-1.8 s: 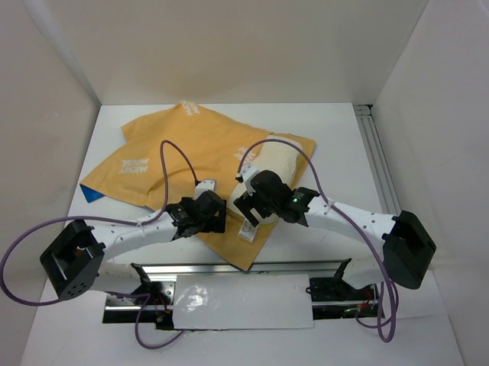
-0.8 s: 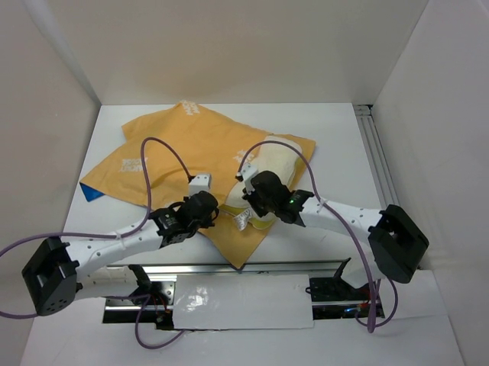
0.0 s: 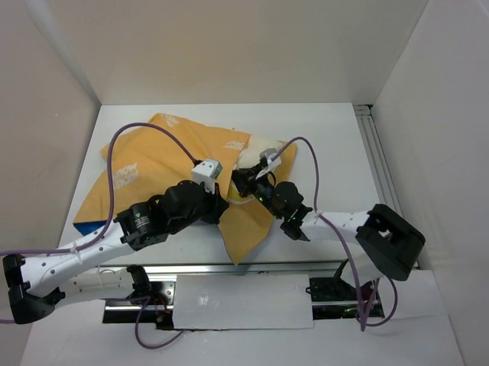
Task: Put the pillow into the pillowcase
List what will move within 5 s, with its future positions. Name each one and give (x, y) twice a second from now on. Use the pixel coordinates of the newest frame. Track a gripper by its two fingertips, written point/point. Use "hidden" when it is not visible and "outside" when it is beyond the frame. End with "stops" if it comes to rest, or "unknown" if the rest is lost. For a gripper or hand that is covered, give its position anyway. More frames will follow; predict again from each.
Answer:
white pillow: (200, 164) (195, 178) (195, 181) (195, 181) (194, 181) (206, 179) (209, 177) (201, 182) (196, 185) stops
orange pillowcase: (187, 178) (177, 191) (173, 195) (173, 195) (172, 195) (188, 188) (190, 185) (180, 193) (176, 196) stops
robot's left gripper: (229, 204)/(229, 204) (219, 212)/(242, 222) (205, 158)/(231, 155) (212, 151)/(223, 151) (210, 145)/(210, 145) (232, 123)/(232, 123) (264, 148)/(264, 148) (255, 147)/(276, 156) (219, 178)/(243, 183) (210, 236)/(233, 239) (221, 240)/(232, 240)
robot's right gripper: (229, 169)/(229, 169) (226, 182)/(244, 177) (261, 159)/(283, 165) (252, 149)/(273, 153) (236, 150)/(245, 151) (242, 163)/(243, 162) (240, 160)/(241, 160) (249, 163)/(266, 163) (264, 178)/(284, 178) (257, 195)/(276, 186) (247, 213)/(262, 195)

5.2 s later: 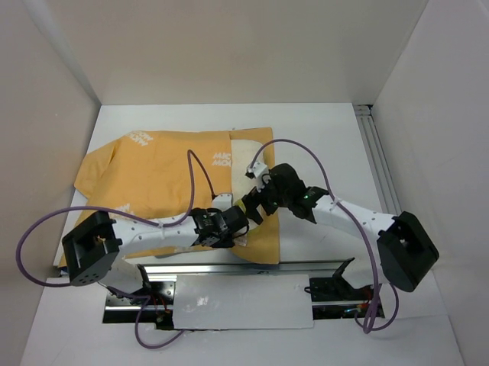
white pillow: (196, 185) (196, 185) (196, 185) (196, 185) (196, 185) (186, 180) (178, 188) (176, 192) stops
orange pillowcase: (176, 196) (176, 196) (176, 196) (175, 195) (174, 195) (172, 193) (169, 199) (165, 206) (168, 206) stops
robot's left gripper: (223, 241)/(229, 241) (220, 241)/(228, 240) (223, 242)/(240, 242) (233, 242)/(233, 242) (230, 238)/(230, 238) (236, 229)/(236, 229) (246, 236)/(246, 236) (252, 237)/(252, 238) (258, 220)/(280, 237) (206, 159)/(230, 157) (197, 142)/(216, 140)
robot's right gripper: (245, 215)/(260, 197) (251, 217)/(269, 201) (254, 213)/(273, 200) (256, 221)/(275, 207) (244, 231)/(257, 219) (220, 201)/(221, 200) (212, 202)/(212, 201) (217, 204)/(230, 197) (254, 200)/(278, 198) (267, 172)/(290, 175) (252, 149)/(274, 150)

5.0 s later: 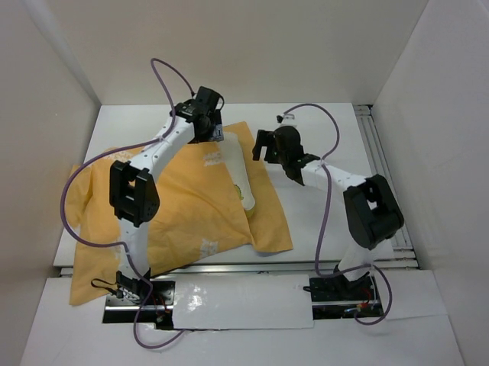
white pillow: (179, 192) (179, 192) (179, 192) (179, 192) (178, 191) (190, 178) (185, 170) (192, 184) (196, 179) (198, 173) (201, 178)
orange pillowcase: (170, 206) (170, 206) (170, 206) (169, 205) (169, 204) (184, 183) (174, 177) (183, 190) (186, 185) (188, 180) (197, 186)
robot's left gripper: (199, 142)/(218, 140) (206, 145)/(223, 143) (212, 153)/(212, 153) (204, 143)/(204, 143) (214, 133)/(214, 133) (251, 124)/(251, 124) (265, 138)/(265, 138) (232, 128)/(232, 128) (265, 132)/(265, 132) (274, 143)/(274, 143) (271, 146)/(271, 146)
robot's right gripper: (253, 151)/(276, 152) (245, 146)/(266, 148) (246, 145)/(266, 147) (226, 141)/(243, 140) (224, 152)/(224, 152) (227, 147)/(227, 147) (218, 156)/(218, 156) (242, 155)/(242, 155) (235, 149)/(235, 149) (235, 151)/(236, 150) (254, 170)/(270, 173)

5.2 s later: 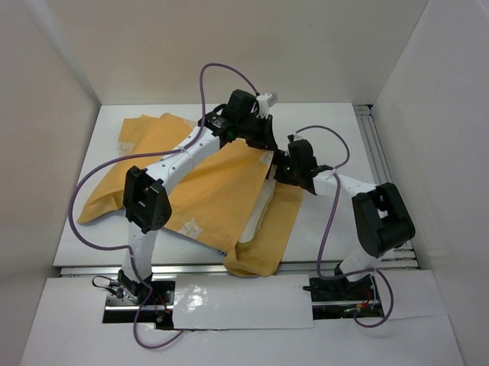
white pillow: (202, 180) (217, 185) (219, 189) (207, 179) (198, 168) (197, 166) (197, 166) (193, 158) (190, 157) (186, 156) (185, 156)
orange pillowcase: (202, 188) (219, 191) (219, 193) (211, 185) (199, 177) (197, 176) (199, 176) (195, 171) (193, 170) (190, 168) (188, 167)
robot's left gripper: (275, 148)/(275, 148) (249, 151)/(267, 157) (238, 160)/(256, 165) (222, 155)/(242, 160) (222, 162)/(244, 169) (242, 180)/(263, 192) (251, 188)/(251, 188) (244, 168)/(244, 168) (243, 169)/(243, 169) (236, 160)/(236, 160) (235, 163)/(235, 163)
robot's right gripper: (259, 173)/(280, 178) (284, 177)/(305, 183) (284, 202)/(305, 208) (268, 195)/(278, 197) (266, 173)/(285, 176) (300, 183)/(322, 191) (299, 189)/(321, 196) (286, 191)/(306, 194) (260, 178)/(270, 179) (242, 171)/(253, 173) (236, 174)/(247, 177)

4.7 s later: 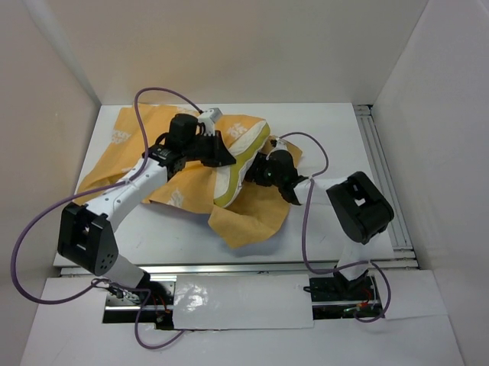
white pillow: (185, 155) (186, 156) (190, 157) (201, 154) (213, 152) (220, 152) (222, 155) (224, 158) (225, 157) (223, 154) (219, 156)
orange pillowcase: (188, 167) (188, 167) (190, 169) (203, 166) (216, 163) (225, 162) stops
robot's left gripper: (235, 160)/(235, 160) (235, 163)/(235, 163) (227, 158)/(227, 158) (215, 152)/(215, 152) (232, 167)/(232, 167) (235, 173)/(235, 173) (231, 162)/(250, 174) (260, 141)/(275, 157) (270, 163)/(270, 163) (262, 157)/(262, 157) (247, 158)/(264, 165)
robot's right gripper: (240, 173)/(251, 175) (235, 175)/(239, 176) (255, 174)/(255, 174) (291, 184)/(291, 184) (289, 172)/(289, 172) (288, 166)/(288, 166) (285, 166)/(285, 166) (284, 167)/(284, 167) (285, 165)/(285, 165) (298, 158)/(298, 158) (283, 154)/(283, 154)

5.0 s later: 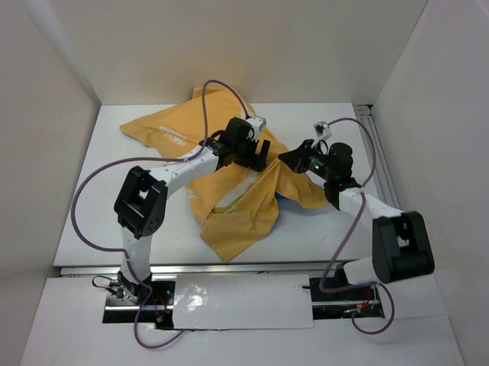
white pillow: (219, 156) (219, 160) (219, 160) (219, 163) (203, 166) (202, 167) (202, 168) (202, 168) (202, 168) (201, 168) (198, 161)
orange pillowcase: (225, 165) (225, 172) (225, 172) (224, 174) (200, 170) (195, 171) (192, 173) (191, 174) (190, 174) (190, 173) (183, 167)
robot's left gripper: (244, 157)/(263, 165) (225, 156)/(247, 163) (195, 113)/(219, 114) (184, 144)/(204, 142) (165, 180)/(187, 173) (179, 165)/(204, 161) (242, 168)/(266, 171) (237, 176)/(260, 179) (242, 180)/(242, 180) (242, 179)/(242, 179) (242, 173)/(242, 173)
robot's right gripper: (280, 154)/(280, 154) (279, 153)/(292, 152) (280, 185)/(295, 182) (260, 203)/(274, 200) (245, 155)/(260, 153) (273, 148)/(291, 148) (290, 158)/(310, 162) (282, 156)/(300, 159) (258, 171)/(272, 169) (262, 173)/(262, 173) (272, 147)/(272, 147)

